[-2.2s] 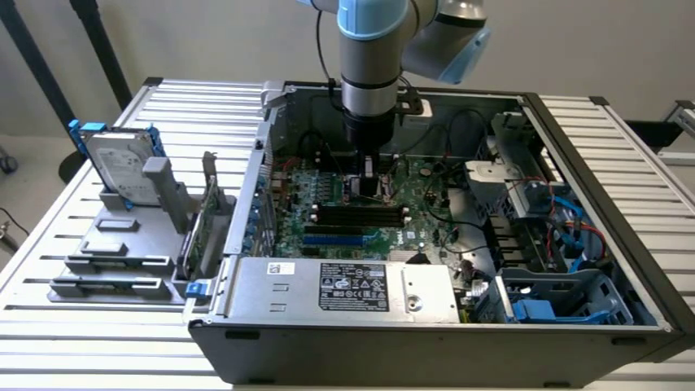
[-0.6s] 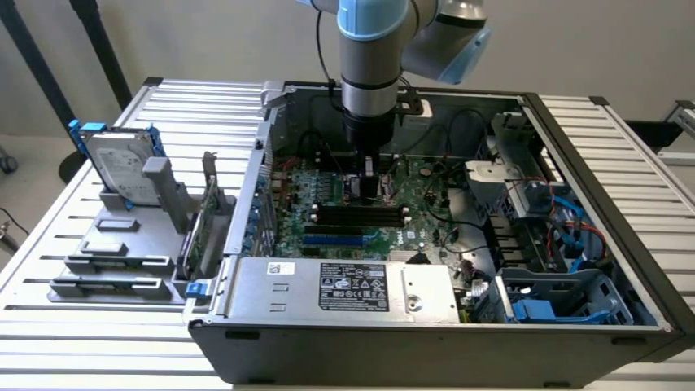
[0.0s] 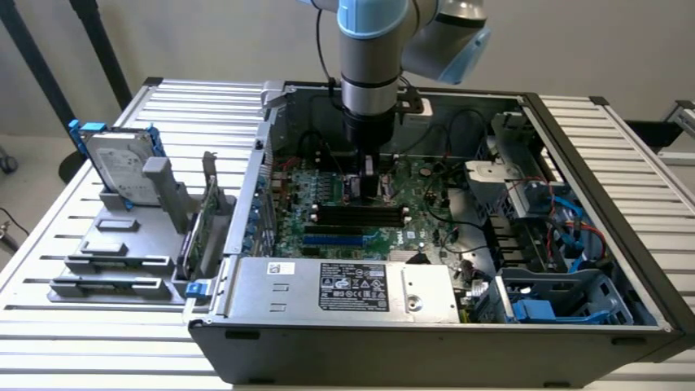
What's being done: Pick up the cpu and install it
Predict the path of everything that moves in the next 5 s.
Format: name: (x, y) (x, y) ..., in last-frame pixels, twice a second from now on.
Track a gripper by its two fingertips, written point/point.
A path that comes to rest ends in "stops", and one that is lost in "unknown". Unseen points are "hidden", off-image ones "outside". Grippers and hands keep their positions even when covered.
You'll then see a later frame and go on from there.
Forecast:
gripper: (366, 203)/(365, 179) (367, 200)/(365, 176) (365, 196)/(364, 172) (362, 191)/(360, 168) (358, 185)/(357, 171) (352, 181)/(351, 175) (346, 178)/(346, 178) (342, 178)/(342, 178) stops

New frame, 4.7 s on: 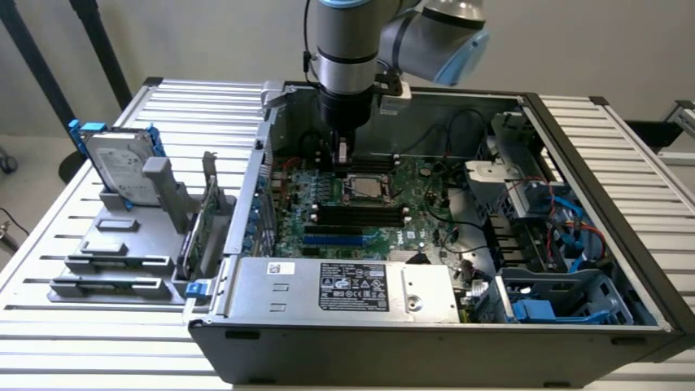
gripper: (340, 178)/(340, 178) (340, 178)/(340, 178) (340, 178)/(340, 178) (341, 178)/(341, 178) (352, 176)/(352, 175) (366, 169)/(366, 169) (381, 163)/(381, 163) (395, 158)/(395, 158) (409, 158)/(409, 158) (422, 159)/(422, 158) (428, 161)/(428, 161)

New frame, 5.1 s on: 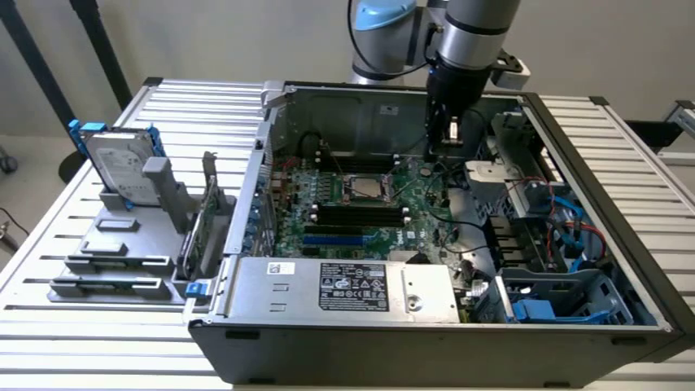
metal CPU retention plate: (394, 174) (394, 174) (394, 174) (394, 174) (394, 174) (392, 173) (387, 173) (382, 174) (378, 179) (373, 183) (368, 187)
gripper: (429, 162)/(429, 162) (429, 166)/(429, 166) (428, 170)/(428, 170) (424, 172)/(424, 172) (415, 171)/(415, 171) (407, 171)/(407, 170) (397, 170)/(397, 170) (387, 169)/(387, 169) (377, 169)/(377, 168) (369, 169)/(369, 169) (360, 170)/(360, 170)

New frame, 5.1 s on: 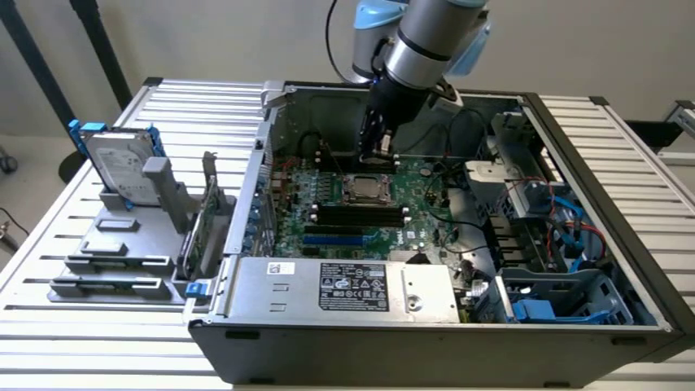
gripper: (358, 170)/(358, 170) (347, 171)/(347, 170) (337, 171)/(337, 171) (337, 171)/(337, 171) (337, 171)/(337, 171) (337, 171)/(337, 171) (327, 171)/(327, 170) (320, 169)/(320, 169) stops

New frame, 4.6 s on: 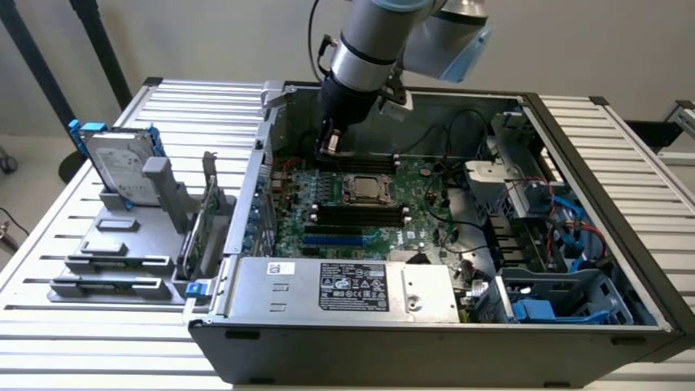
gripper: (318, 166)/(318, 166) (318, 165)/(318, 165) (319, 164)/(319, 164) (320, 163)/(320, 162) (320, 160)/(321, 160) (320, 154)/(320, 154) stops

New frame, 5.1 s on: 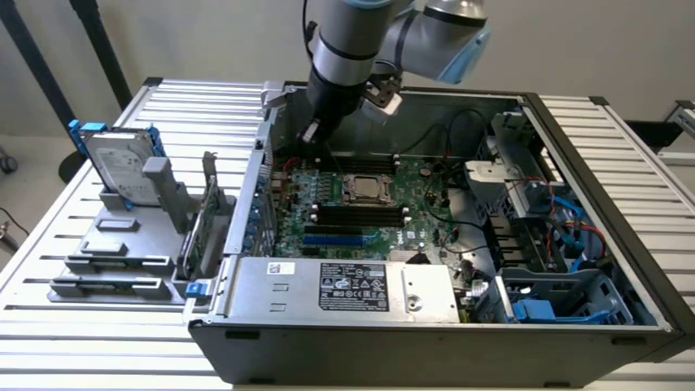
thin metal socket lever: (335, 160) (335, 160) (335, 159) (336, 158) (339, 157) (344, 157) (351, 159) (357, 161) stops
gripper: (317, 154)/(317, 153) (322, 154)/(322, 154) (325, 154)/(326, 154) (327, 153)/(327, 153) (331, 153)/(331, 153) (337, 153)/(337, 153) (343, 153)/(343, 153) (346, 155)/(346, 154) (347, 159)/(347, 159) stops

